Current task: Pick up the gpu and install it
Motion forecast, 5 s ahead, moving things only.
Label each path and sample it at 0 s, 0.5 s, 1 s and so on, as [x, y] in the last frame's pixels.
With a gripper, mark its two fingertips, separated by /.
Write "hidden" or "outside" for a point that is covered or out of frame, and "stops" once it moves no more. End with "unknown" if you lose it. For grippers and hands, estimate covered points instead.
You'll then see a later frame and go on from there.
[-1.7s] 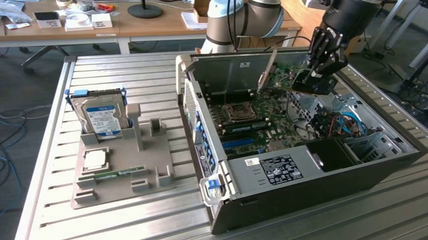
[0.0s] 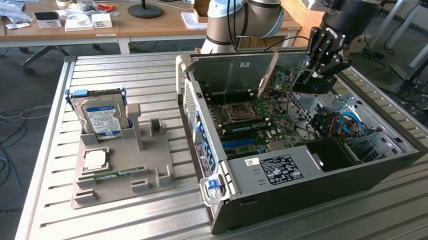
green graphics card with black cooler: [298, 79] [298, 80] [298, 80] [298, 80] [299, 80] [299, 80] [298, 80] [294, 81] [291, 82] [288, 83] [283, 84]
black robot gripper: [312, 78]/[314, 75] [313, 78]/[314, 75] [314, 78]/[314, 75] [315, 78]/[314, 75] [316, 78]/[314, 75] [316, 78]/[314, 75] [314, 78]/[313, 75] [311, 79]/[309, 76] [307, 80]/[306, 76] [303, 81]/[302, 77] [299, 82]/[297, 78]

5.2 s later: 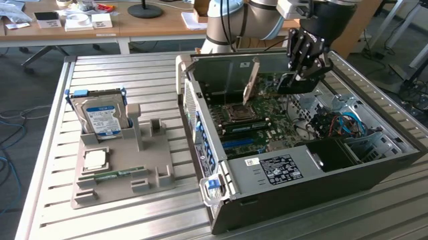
green graphics card with black cooler: [281, 84] [279, 84] [278, 85] [277, 86] [277, 87] [275, 88] [274, 89] [274, 90] [272, 91] [271, 92] [269, 94]
black robot gripper: [297, 82]/[296, 79] [295, 82]/[294, 79] [294, 83]/[293, 80] [293, 84]/[292, 81] [293, 85]/[292, 81] [291, 86]/[290, 83] [290, 87]/[289, 84] [290, 88]/[288, 85] [288, 89]/[287, 86] [286, 91]/[285, 87] [285, 92]/[283, 89]

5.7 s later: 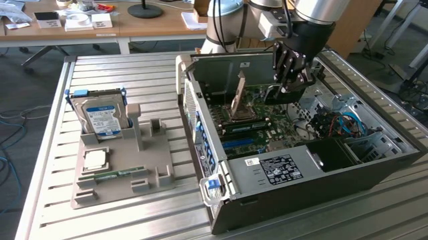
green graphics card with black cooler: [267, 95] [267, 96] [266, 97] [264, 98] [264, 99] [263, 99] [263, 99] [262, 100] [262, 101] stops
black robot gripper: [282, 94]/[281, 91] [282, 94]/[280, 91] [281, 95]/[280, 92] [279, 96]/[278, 93] [279, 97]/[278, 94] [279, 97]/[278, 94] [279, 97]/[278, 94] [278, 99]/[276, 96] [277, 100]/[275, 97] stops

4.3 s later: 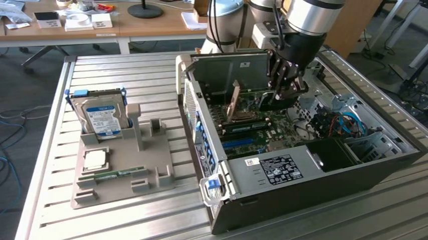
green graphics card with black cooler: [261, 102] [261, 103] [259, 104] [257, 106] [257, 106] [257, 107] [256, 107] stops
black robot gripper: [276, 101]/[275, 97] [275, 101]/[274, 98] [274, 103]/[273, 100] [272, 105]/[271, 101] [272, 105]/[271, 101] [272, 106]/[270, 102] [271, 107]/[269, 103] stops

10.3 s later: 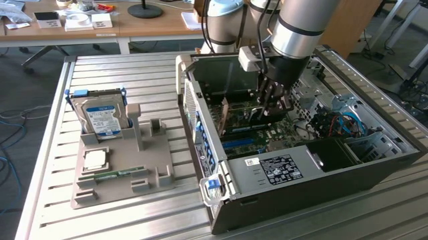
black robot gripper: [265, 117]/[263, 113] [265, 117]/[263, 114] [264, 117]/[263, 114] [263, 118]/[262, 114] [263, 118]/[262, 115] [262, 119]/[260, 115] [260, 120]/[259, 117] stops

